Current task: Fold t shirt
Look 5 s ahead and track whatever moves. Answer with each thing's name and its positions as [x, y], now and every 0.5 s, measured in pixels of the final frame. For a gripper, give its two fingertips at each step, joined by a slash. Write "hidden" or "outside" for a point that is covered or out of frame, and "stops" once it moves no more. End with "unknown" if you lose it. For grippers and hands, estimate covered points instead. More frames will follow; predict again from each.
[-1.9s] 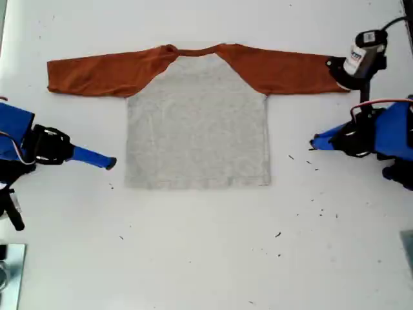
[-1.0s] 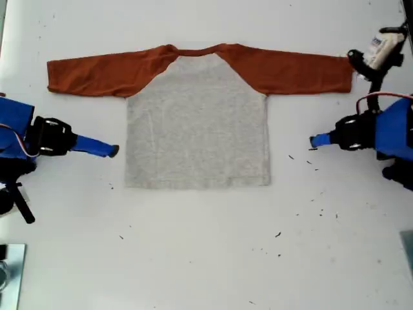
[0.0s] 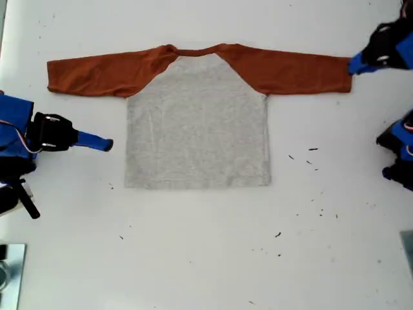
gray shirt with rust sleeves: [199, 108] [199, 108] [206, 107] [206, 105] [198, 107] [188, 112] stops
left gripper: [112, 143]/[106, 150] [112, 144]/[106, 152] [112, 145]/[106, 152] [112, 145]/[106, 152] [112, 145]/[106, 152] [113, 145]/[107, 152] [111, 146]/[105, 154] [101, 138]/[91, 143] [93, 111]/[78, 115] [86, 82]/[66, 85] [75, 65]/[59, 67]
right gripper: [349, 70]/[355, 72] [331, 54]/[363, 56] [335, 62]/[347, 63] [316, 43]/[319, 46] [289, 55]/[292, 58] [274, 88]/[276, 92] [310, 126]/[313, 130] [309, 125]/[312, 129] [311, 122]/[314, 126] [314, 119]/[315, 123] [316, 117]/[317, 121]

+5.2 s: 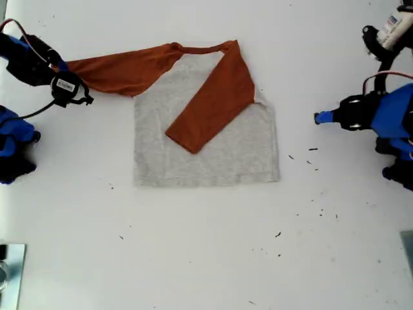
gray shirt with rust sleeves: [185, 112] [191, 113] [205, 120] [205, 120] [205, 120] [206, 120] [208, 118] [210, 119] [208, 127] [212, 96] [212, 94]
left gripper: [67, 70]/[63, 70] [89, 54]/[85, 55] [198, 99]/[194, 102] [189, 140]/[173, 138] [140, 133]/[122, 133] [156, 155]/[126, 153] [150, 171]/[140, 175] [154, 174]/[151, 179] [158, 155]/[154, 160] [144, 105]/[123, 114] [131, 126]/[116, 133]
right gripper: [316, 117]/[317, 121] [316, 117]/[317, 121] [316, 117]/[317, 121] [315, 119]/[316, 123] [298, 126]/[311, 125] [270, 140]/[295, 133] [263, 156]/[271, 158] [260, 159]/[264, 164] [257, 126]/[259, 130] [288, 104]/[311, 113] [299, 119]/[314, 122]

